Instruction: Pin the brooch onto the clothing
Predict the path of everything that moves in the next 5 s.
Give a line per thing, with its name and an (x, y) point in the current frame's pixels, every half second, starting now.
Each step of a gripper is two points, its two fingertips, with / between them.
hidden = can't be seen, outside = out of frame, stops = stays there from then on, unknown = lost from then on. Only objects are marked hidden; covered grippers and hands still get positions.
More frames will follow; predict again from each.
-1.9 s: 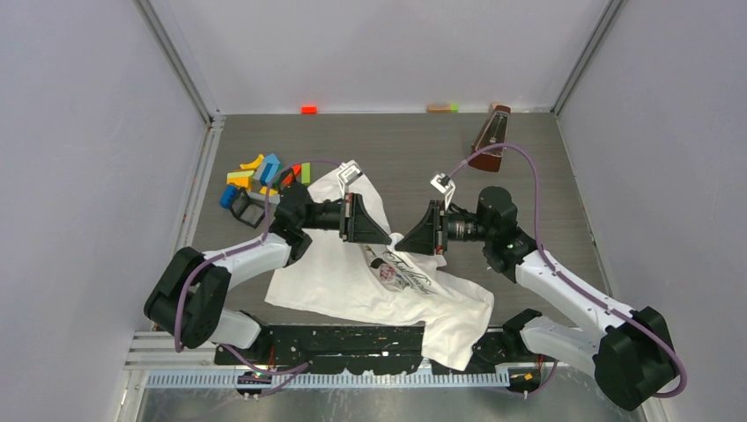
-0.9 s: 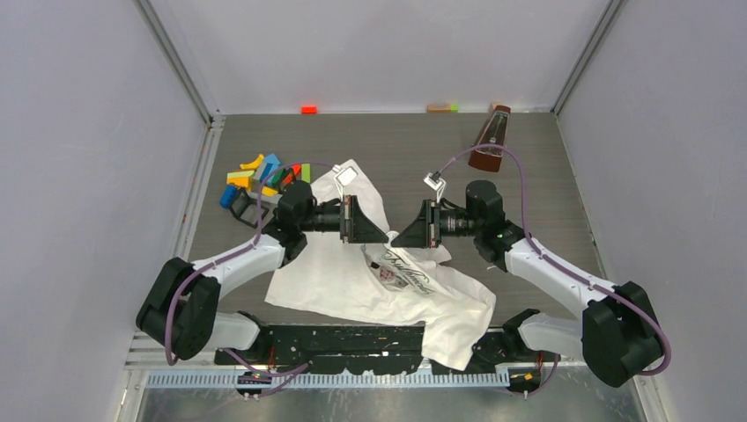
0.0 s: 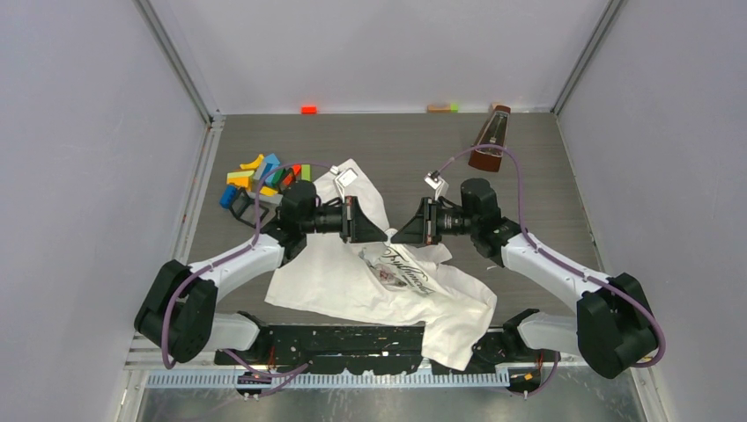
robot's left gripper: (387, 237)/(387, 237) (367, 227)/(384, 236) (302, 204)/(334, 200) (287, 202)/(314, 190) (283, 198)/(304, 185) (282, 195)/(299, 184) (285, 194)/(297, 186) (288, 200)/(301, 194) (332, 208)/(342, 202) (350, 238)/(355, 231) (354, 250)/(358, 242)
robot's right gripper: (395, 238)/(396, 238) (416, 220)/(430, 222) (427, 207)/(446, 209) (428, 210)/(447, 212) (427, 212)/(446, 214) (424, 212)/(443, 215) (424, 216)/(441, 218) (422, 218)/(437, 220) (397, 231)/(409, 222) (372, 246)/(378, 227) (368, 248)/(371, 232)

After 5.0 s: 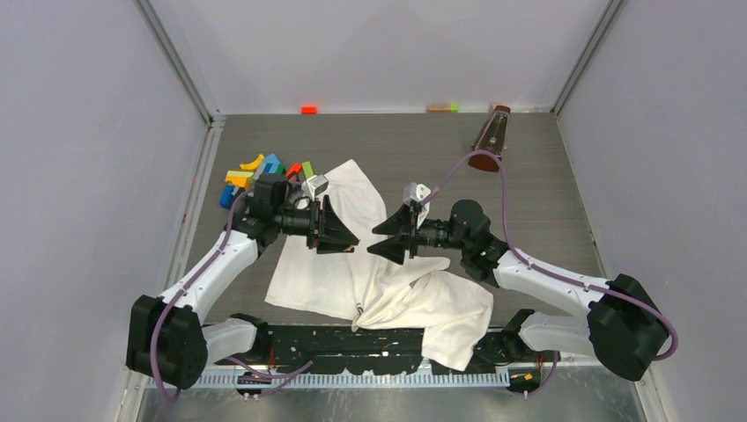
round white brooch: (351, 248) (356, 252) (360, 253) (363, 243) (378, 222) (369, 220) (370, 222) stops
robot's left gripper: (354, 249)/(358, 241) (359, 256)/(363, 248) (362, 256)/(366, 248) (363, 254)/(370, 236) (356, 226)/(369, 228) (356, 226)/(368, 232) (364, 226)/(368, 228) stops
robot's right gripper: (368, 248)/(372, 230) (366, 253)/(367, 239) (364, 253)/(365, 247) (365, 244)/(365, 244) (385, 219)/(385, 219) (376, 218)/(376, 218) (377, 221)/(377, 221) (377, 224)/(377, 224) (376, 226)/(377, 224) (373, 228)/(373, 227) (370, 227)/(370, 226)

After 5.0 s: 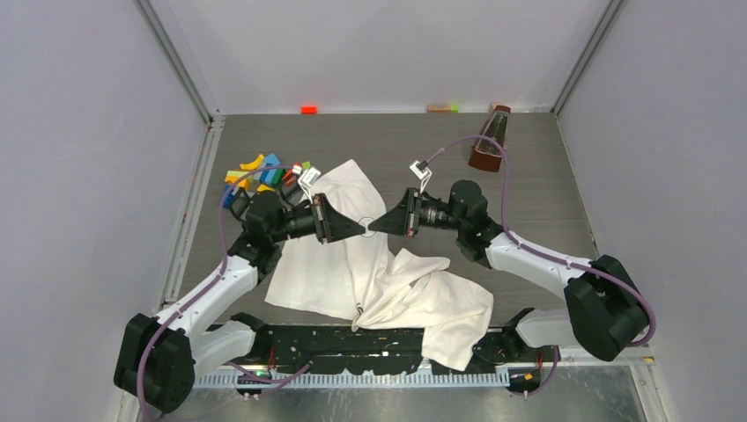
round white brooch: (366, 226) (368, 230) (362, 227) (351, 218) (346, 218) (346, 222) (353, 230) (363, 258) (365, 264) (371, 267) (382, 272)
robot's left gripper: (365, 228)/(365, 228) (365, 231)/(365, 231) (363, 237)/(364, 238) (347, 214)/(347, 214) (343, 220)/(343, 220) (342, 222)/(343, 222) (348, 229)/(349, 229) (366, 267)/(367, 268) (362, 263)/(362, 263) (366, 269)/(367, 269) (379, 273)/(380, 273)
robot's right gripper: (370, 226)/(370, 226) (369, 229)/(370, 228) (379, 221)/(387, 217) (418, 232)/(440, 234) (427, 266)/(446, 269) (446, 235)/(446, 235) (452, 194)/(472, 198) (411, 245)/(426, 242) (406, 289)/(420, 288) (430, 267)/(430, 267) (436, 254)/(450, 255)

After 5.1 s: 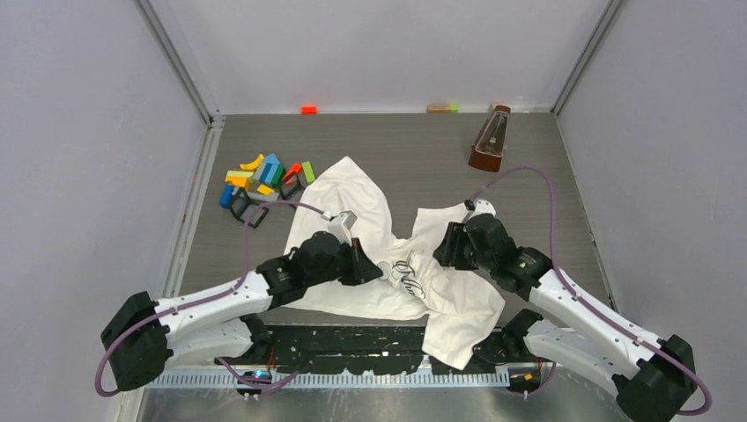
robot's left gripper: (380, 271)/(381, 271) (391, 272)/(392, 272) (397, 272)/(398, 273) (403, 274)/(404, 274) (404, 277)/(406, 277) (404, 277)/(405, 278) (402, 279)/(403, 279) (405, 278)/(406, 278) (407, 278)/(408, 278) (407, 282)/(408, 282) (403, 284)/(405, 285)
robot's right gripper: (435, 254)/(449, 255) (417, 268)/(428, 269) (412, 275)/(416, 276) (415, 278)/(415, 278) (415, 275)/(415, 275) (412, 276)/(412, 276) (409, 281)/(410, 281) (406, 283)/(417, 282) (410, 287)/(413, 287) (411, 291)/(411, 291) (407, 293)/(407, 293)

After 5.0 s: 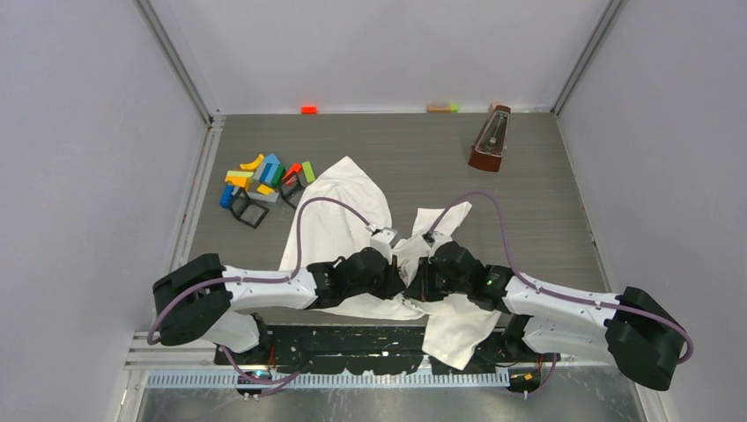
round white brooch: hidden hidden hidden (400, 273) (394, 286) (392, 288) (391, 288) (391, 288) (389, 286) stops
robot's left gripper: (404, 284)/(405, 285) (404, 283)/(405, 284) (404, 276)/(406, 276) (396, 272)/(397, 272) (390, 286)/(391, 287) (389, 288)/(389, 288) (389, 288)/(389, 288) (389, 288)/(389, 288) (388, 286)/(388, 286) (388, 283)/(388, 284) (389, 279)/(389, 280)
robot's right gripper: (407, 293)/(407, 293) (406, 295)/(406, 295) (404, 295)/(413, 294) (406, 277)/(418, 264) (403, 289)/(410, 272) (397, 292)/(399, 282) (394, 291)/(396, 283) (392, 289)/(394, 286) (391, 285)/(393, 283) (391, 282)/(393, 280) (395, 276)/(397, 275)

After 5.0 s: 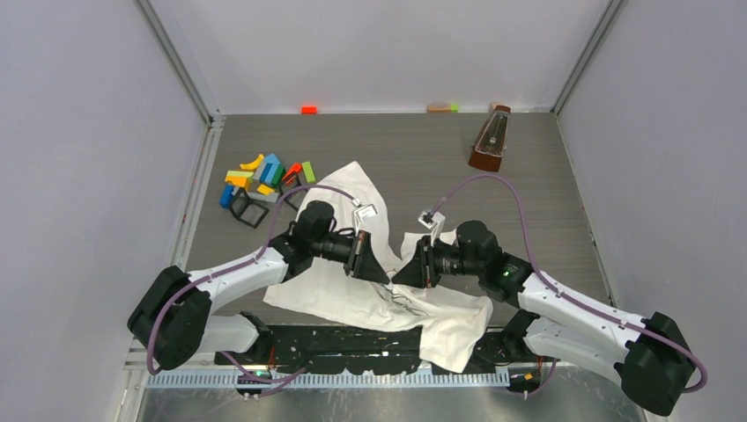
white floral T-shirt: (373, 274) (373, 274) (372, 274) (371, 274) (371, 274) (371, 274) (371, 273) (377, 261) (422, 180) (463, 169) (425, 200)
round white brooch: (390, 281) (391, 276) (380, 298) (377, 304) (377, 304) (377, 304) (377, 304) hidden hidden hidden (525, 256)
robot's left gripper: (389, 280)/(389, 281) (388, 276)/(388, 276) (352, 238)/(376, 242) (328, 205)/(359, 203) (335, 168)/(365, 170) (342, 163)/(364, 167) (353, 168)/(355, 168) (337, 153)/(338, 153) (266, 84)/(268, 83) (209, 89)/(210, 89) (246, 66)/(247, 66)
robot's right gripper: (394, 277)/(396, 275) (401, 270)/(413, 263) (435, 236)/(456, 241) (436, 229)/(458, 236) (442, 231)/(451, 234) (443, 230)/(448, 232) (446, 228)/(446, 228) (483, 176)/(483, 176) (579, 80)/(580, 80) (691, 84)/(692, 84) (642, 47)/(643, 47)

